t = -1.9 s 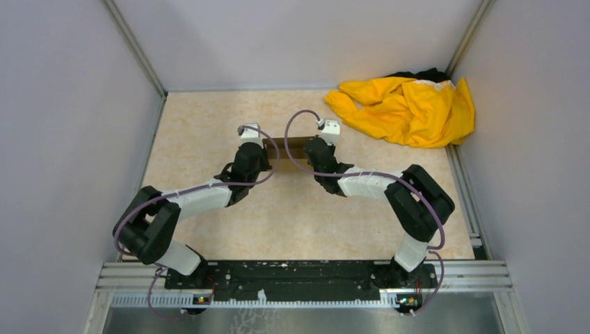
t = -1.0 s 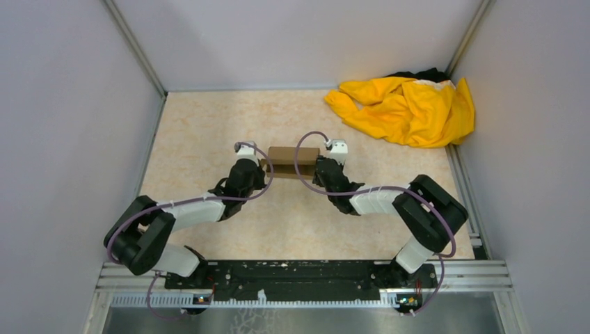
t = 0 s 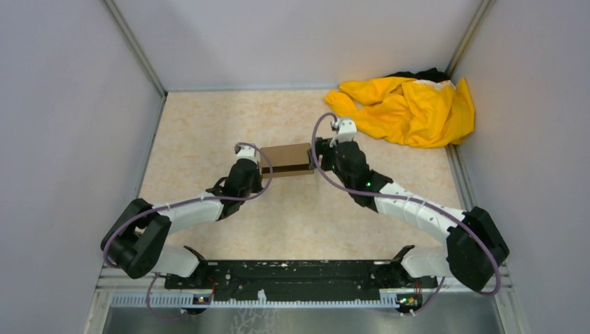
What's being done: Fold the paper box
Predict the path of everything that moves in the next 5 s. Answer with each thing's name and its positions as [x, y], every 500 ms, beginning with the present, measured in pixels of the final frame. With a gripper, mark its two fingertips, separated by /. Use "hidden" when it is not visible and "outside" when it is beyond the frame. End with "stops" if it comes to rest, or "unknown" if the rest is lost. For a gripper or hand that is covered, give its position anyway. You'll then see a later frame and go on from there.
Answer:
robot's left gripper: [258, 177]/[260, 177] [257, 178]/[265, 178] [253, 183]/[263, 183] [266, 160]/[266, 160] [274, 162]/[274, 162] [276, 162]/[276, 162] [270, 150]/[272, 150] [272, 166]/[272, 166] [271, 152]/[273, 152] [238, 166]/[258, 161] [249, 165]/[265, 161]
robot's right gripper: [310, 149]/[328, 147] [293, 158]/[307, 155] [295, 163]/[309, 159] [300, 161]/[309, 158] [303, 161]/[310, 159] [302, 161]/[308, 160] [302, 154]/[309, 152] [303, 166]/[309, 164] [304, 158]/[313, 156] [322, 154]/[340, 156] [312, 157]/[323, 161]

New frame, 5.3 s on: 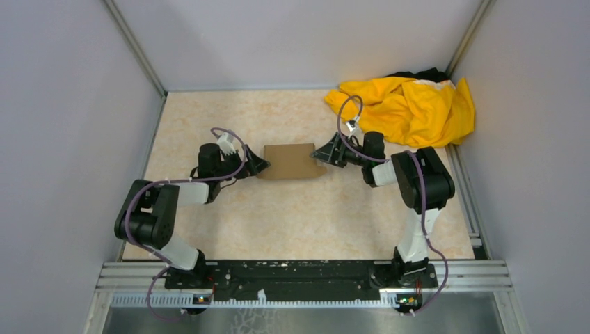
robot's left gripper: [254, 166]/[269, 163] [256, 167]/[270, 164] [258, 168]/[272, 166] [260, 168]/[273, 166] [260, 169]/[273, 167] [261, 169]/[274, 167] [263, 168]/[275, 166] [264, 169]/[277, 167] [264, 166]/[277, 166] [264, 171]/[277, 171] [264, 172]/[277, 172]
robot's right gripper: [311, 154]/[320, 158] [310, 154]/[320, 158] [306, 160]/[316, 164] [304, 162]/[314, 166] [304, 161]/[315, 165] [304, 161]/[316, 164] [303, 163]/[314, 165] [303, 162]/[315, 165] [305, 165]/[317, 168] [306, 166]/[319, 167] [308, 170]/[321, 170]

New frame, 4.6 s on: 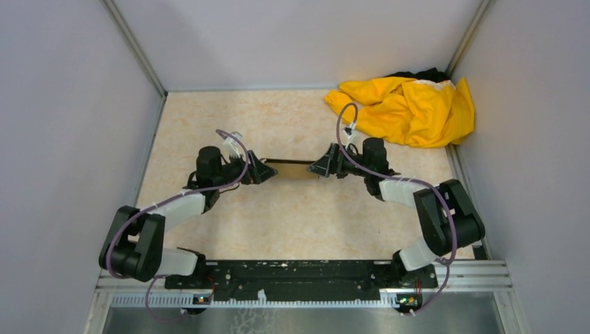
robot's left gripper: [264, 170]/[277, 171] [264, 172]/[277, 173] [264, 172]/[277, 172] [265, 165]/[278, 166] [266, 165]/[279, 165] [269, 155]/[282, 155] [265, 149]/[279, 149] [251, 143]/[267, 140] [248, 144]/[264, 140] stops
robot's right gripper: [307, 168]/[320, 168] [308, 170]/[321, 170] [308, 169]/[321, 169] [310, 175]/[321, 177] [309, 175]/[321, 177] [313, 172]/[326, 174] [318, 167]/[334, 158] [300, 175]/[312, 154] [299, 190]/[311, 168] [304, 191]/[315, 170] [305, 189]/[315, 172]

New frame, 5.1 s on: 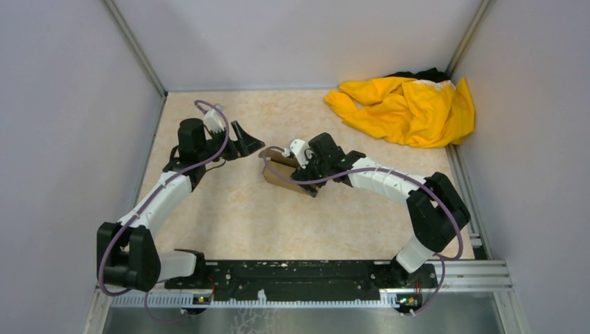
brown paper box: [291, 172] [292, 173] [291, 173] [293, 184] [294, 195] stops
robot's left gripper: [248, 147]/[263, 143] [248, 147]/[263, 144] [251, 147]/[264, 145] [241, 157]/[255, 155] [250, 174]/[261, 174] [251, 174]/[259, 175] [244, 170]/[262, 172] [247, 175]/[263, 180] [249, 178]/[264, 183] [253, 176]/[263, 179] [258, 175]/[262, 176]
robot's right gripper: [304, 189]/[315, 170] [304, 183]/[311, 170] [304, 183]/[310, 172] [305, 188]/[310, 177] [310, 200]/[314, 188] stops

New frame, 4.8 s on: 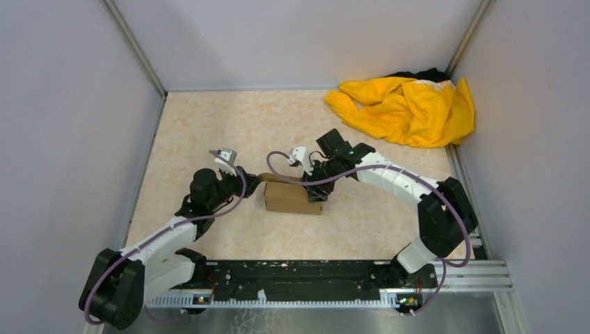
brown paper box: [293, 195] [292, 191] [291, 189] [291, 187] [291, 185] [292, 184] [293, 182] stops
robot's left gripper: [257, 176]/[262, 178] [260, 173]/[263, 174] [262, 170]/[264, 171] [264, 169]/[265, 169] [266, 166]/[266, 166] [267, 164]/[267, 164] [269, 162]/[269, 162] [270, 159]/[270, 159] [270, 157]/[270, 157] stops
robot's right gripper: [310, 199]/[313, 188] [309, 198]/[312, 186] [307, 197]/[311, 185] [307, 196]/[311, 184] [307, 194]/[311, 182] [308, 193]/[312, 182] [307, 193]/[311, 182] [306, 192]/[311, 181] [305, 190]/[309, 180] [300, 194]/[307, 178] [300, 188]/[304, 179]

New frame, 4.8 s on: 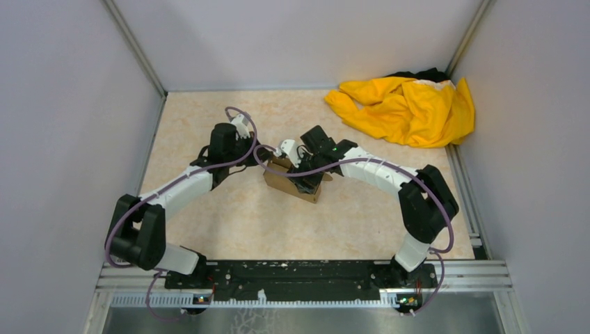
robot's right gripper: [299, 191]/[305, 177] [301, 188]/[304, 179] [301, 188]/[305, 179] [294, 188]/[303, 166] [291, 187]/[299, 165] [293, 183]/[300, 165] [292, 181]/[298, 164] stops

